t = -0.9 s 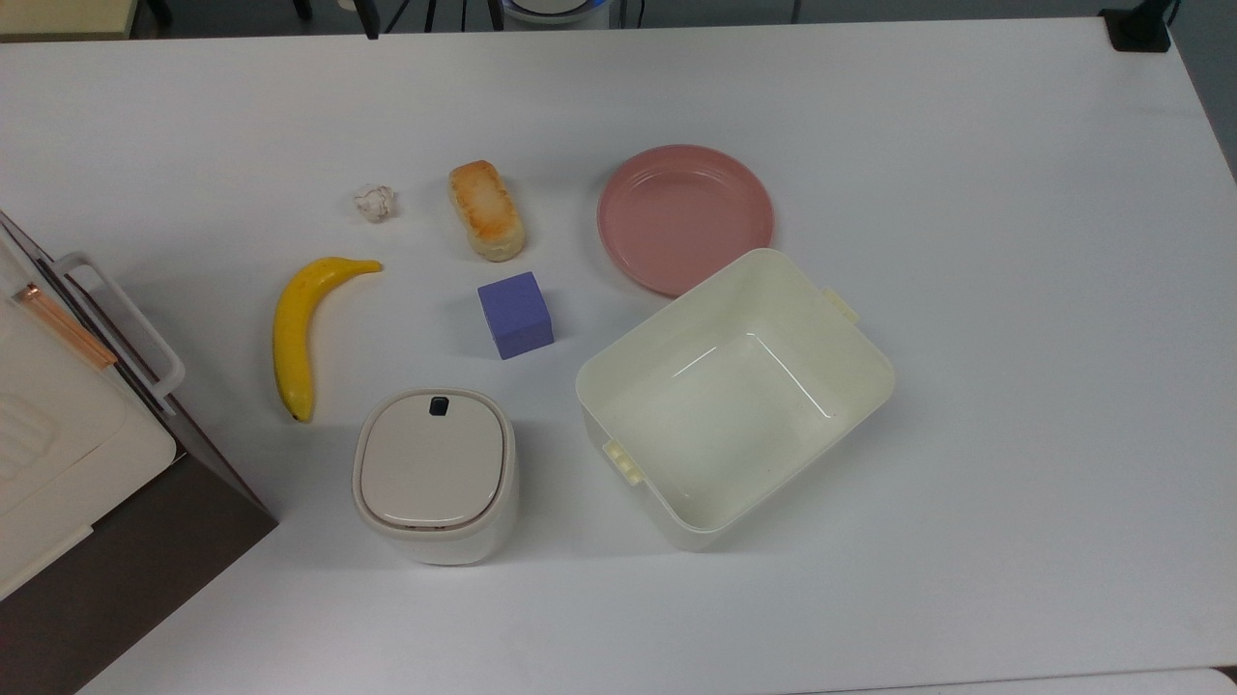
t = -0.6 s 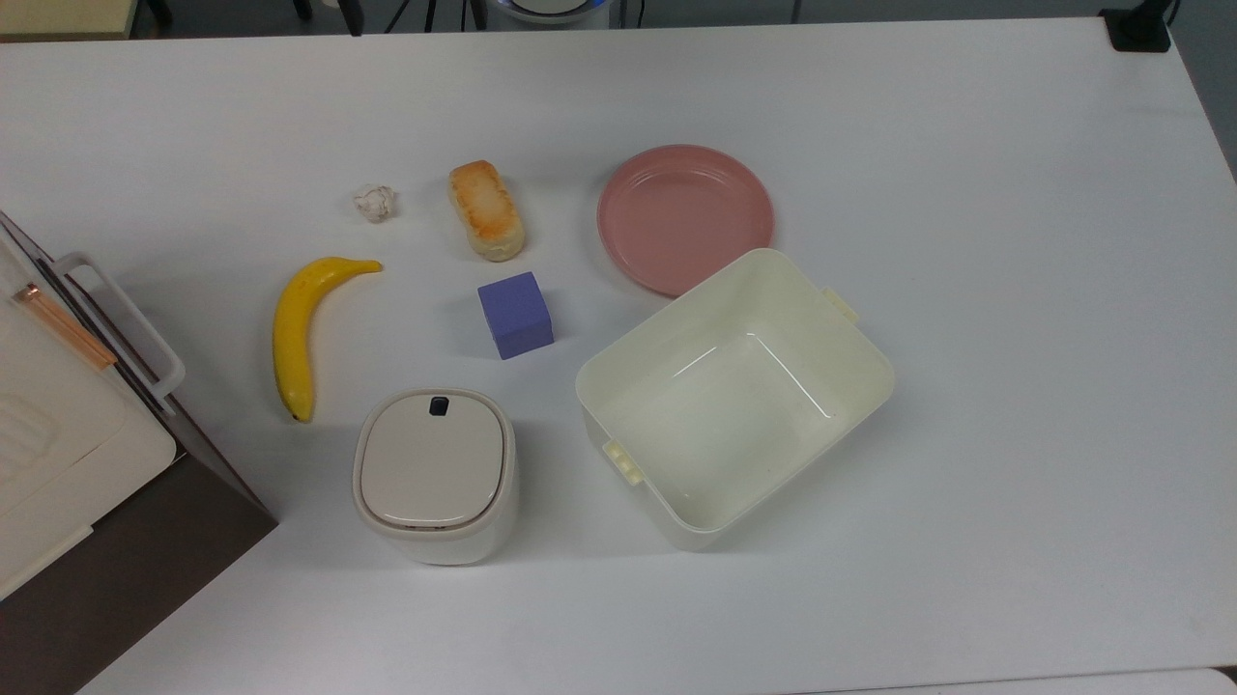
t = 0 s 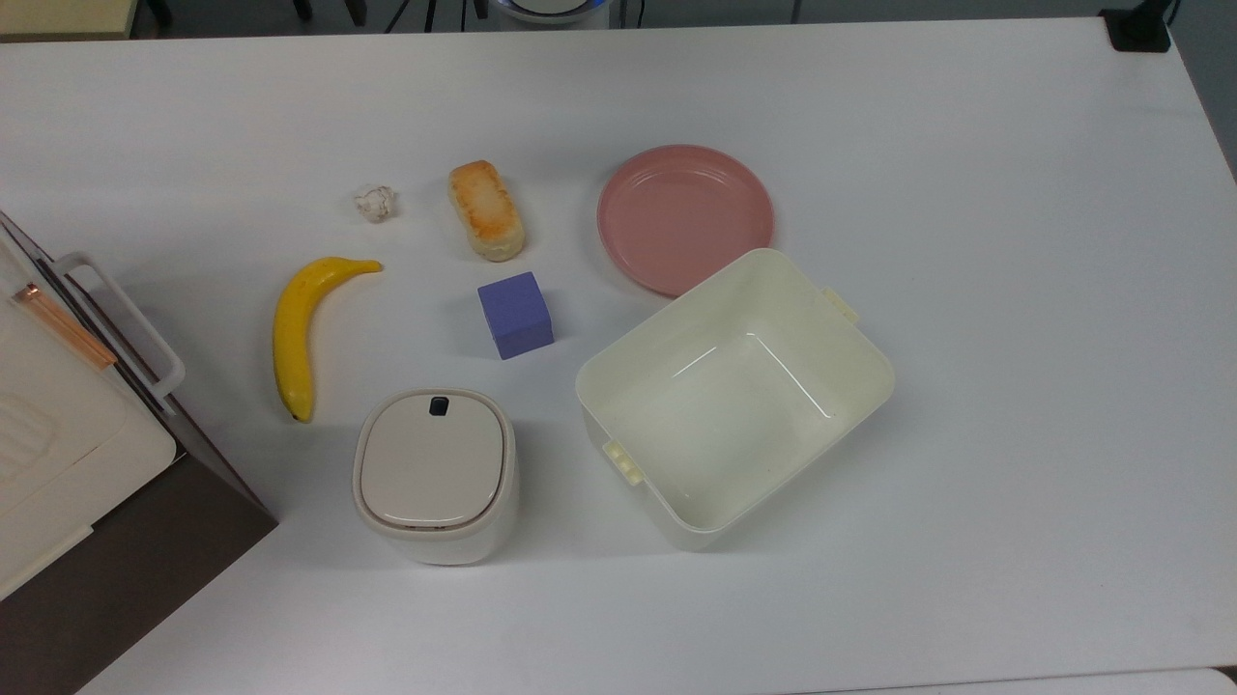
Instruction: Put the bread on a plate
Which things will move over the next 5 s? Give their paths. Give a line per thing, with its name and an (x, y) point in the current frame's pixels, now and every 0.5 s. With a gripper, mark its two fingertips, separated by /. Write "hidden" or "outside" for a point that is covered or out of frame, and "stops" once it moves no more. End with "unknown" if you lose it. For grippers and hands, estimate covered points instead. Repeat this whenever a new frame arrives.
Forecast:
gripper: (365, 17)/(476, 11) (364, 10)/(475, 9) (374, 50)/(476, 49) (376, 82)/(471, 77) (371, 98)/(462, 88) (386, 149)/(473, 138) (420, 165)/(501, 149) (429, 191)/(505, 172) (434, 198)/(507, 177) (452, 197)/(488, 186) (465, 197)/(479, 193)

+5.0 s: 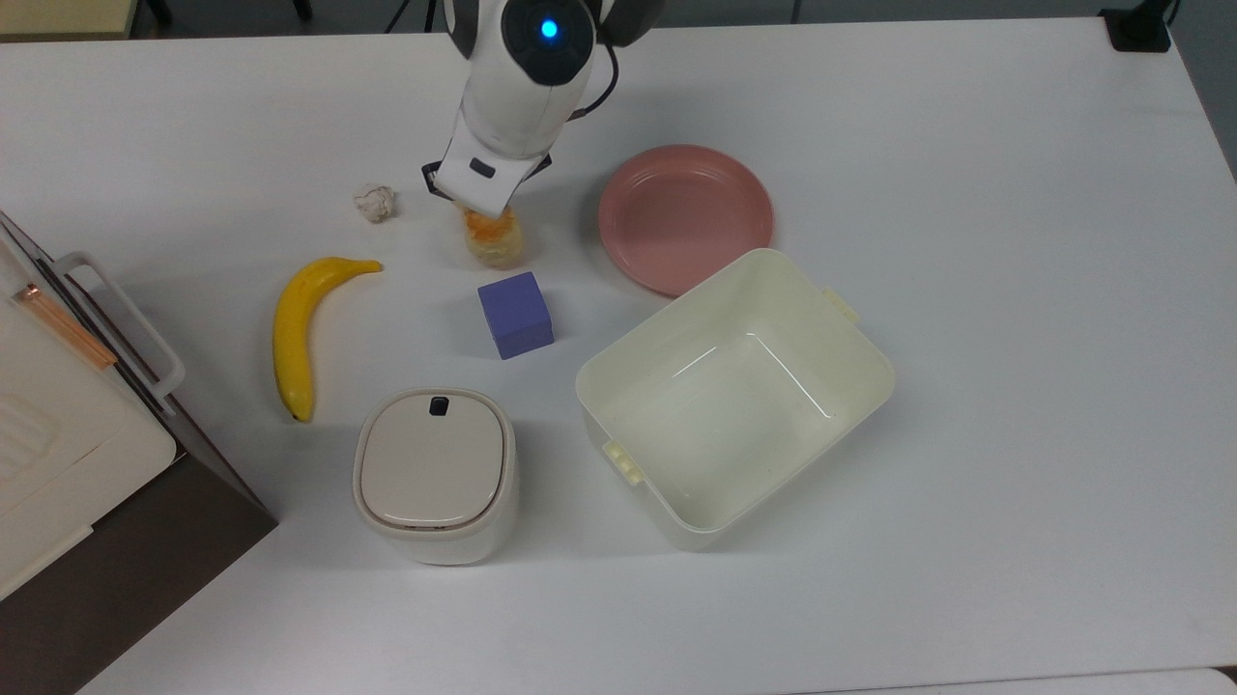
toasted bread roll: (489, 216) (545, 189) (628, 182) (684, 182) (687, 185) stops
gripper: (465, 197)/(479, 193) (527, 165)/(535, 163) (600, 164)/(608, 160) (660, 168)/(666, 163) (632, 187)/(678, 159) (584, 194)/(650, 166) (407, 163)/(500, 157) (306, 73)/(413, 78) outside outside outside

